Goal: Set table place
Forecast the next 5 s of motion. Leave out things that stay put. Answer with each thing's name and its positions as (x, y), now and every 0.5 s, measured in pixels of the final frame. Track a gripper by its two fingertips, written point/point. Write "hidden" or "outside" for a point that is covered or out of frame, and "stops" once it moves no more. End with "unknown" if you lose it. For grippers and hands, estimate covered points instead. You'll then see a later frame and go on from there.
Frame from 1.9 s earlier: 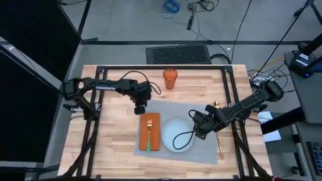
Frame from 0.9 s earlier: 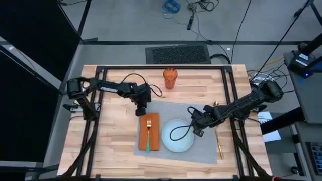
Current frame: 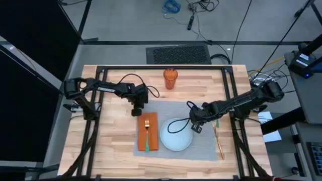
gray placemat: (175, 130) (170, 127) (165, 123) (164, 123) (164, 123) (164, 122) (164, 122) (164, 122) (164, 122) (160, 123) (158, 127)
light blue plate: (176, 134) (170, 130) (165, 127) (164, 127) (164, 126) (164, 126) (164, 126) (164, 126) (164, 126) (161, 127) (160, 131)
orange napkin: (147, 131) (142, 128) (137, 126) (137, 126) (137, 126) (136, 126) (136, 126) (136, 126) (136, 126) (133, 127) (132, 127)
gold fork with green handle: (147, 135) (141, 132) (136, 129) (136, 129) (136, 130) (135, 130) (135, 130) (135, 130) (135, 130) (132, 130) (131, 131)
left gripper: (139, 108)/(142, 108) (137, 108)/(139, 108) (134, 109)/(136, 109) stops
right gripper: (198, 125)/(200, 127) (197, 124)/(199, 126) (196, 123)/(198, 125) (194, 122)/(197, 123) (192, 120)/(195, 122) (190, 119)/(193, 120) (191, 120)/(194, 121) (192, 121)/(194, 123) (192, 122)/(195, 124) (190, 126)/(193, 128) (190, 132)/(193, 134)

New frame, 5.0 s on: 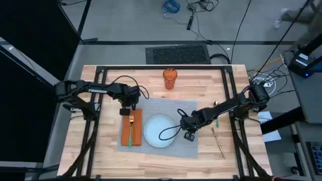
light blue plate: (160, 131) (160, 131) (160, 131) (160, 130) (160, 130) (162, 133) (164, 135) stops
orange napkin: (132, 127) (132, 127) (132, 127) (132, 124) (132, 124) (133, 129) (134, 132) stops
left gripper: (132, 110)/(134, 110) (132, 115)/(134, 115) (131, 120)/(133, 120) (134, 116)/(136, 116) (134, 118)/(136, 118) (133, 122)/(135, 122) (132, 126)/(134, 126) (132, 126)/(134, 126) (129, 121)/(132, 121) (128, 117)/(131, 117) (129, 117)/(132, 117)
right gripper: (190, 132)/(193, 134) (191, 132)/(193, 134) (191, 132)/(193, 134) (191, 132)/(193, 134) (191, 132)/(194, 134) (192, 133)/(195, 134) (193, 134)/(196, 135) (194, 133)/(197, 134) (192, 118)/(198, 119) (182, 99)/(191, 101) (167, 84)/(179, 86)

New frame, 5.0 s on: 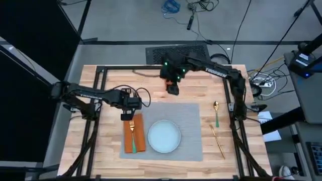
orange translucent cup: (170, 78) (170, 78) (170, 78) (170, 78) hidden (173, 91) (178, 98) (181, 102) (179, 103) stops
right gripper: (166, 83)/(178, 85) (166, 78)/(179, 79) (165, 78)/(177, 78) (165, 78)/(176, 78) (167, 81)/(177, 82) (168, 90)/(178, 91) (173, 96)/(183, 99) (177, 100)/(187, 103) (175, 102)/(185, 104) (174, 104)/(185, 106) (179, 103)/(190, 107)

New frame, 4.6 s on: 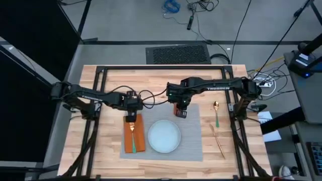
right gripper: (174, 104)/(185, 107) (180, 103)/(191, 107) (186, 102)/(197, 107) (198, 106)/(207, 112) (209, 107)/(216, 114) (211, 110)/(217, 116) (210, 120)/(217, 123) (211, 137)/(219, 135) (213, 144)/(221, 140) (213, 143)/(218, 141) (213, 143)/(216, 141)

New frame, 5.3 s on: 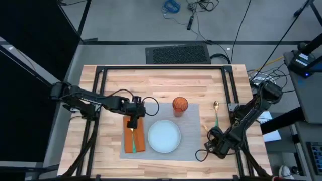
gold knife: (213, 141) (202, 137) (191, 136) (190, 135) (190, 135) (188, 135) stops
right gripper: (213, 142)/(215, 141) (202, 139)/(204, 138) (190, 138)/(192, 137) (189, 137)/(192, 137) (189, 137)/(191, 137) (188, 137)/(192, 137) (188, 136)/(195, 136) (194, 131)/(202, 131) (202, 124)/(209, 125) (210, 118)/(217, 119) (209, 120)/(215, 121)

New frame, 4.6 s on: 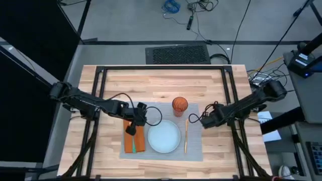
gold spoon with green handle: (217, 114) hidden hidden hidden hidden (205, 121) (204, 121) (202, 124) (200, 127) (198, 129) (197, 131)
right gripper: (212, 117)/(219, 118) (209, 120)/(214, 121) (206, 124)/(209, 125) (204, 126)/(206, 126) (202, 121)/(204, 122) (204, 120)/(206, 120) (203, 120)/(205, 121) (201, 123)/(203, 123) (199, 127)/(201, 127) (197, 129)/(199, 129) (196, 131)/(199, 131)

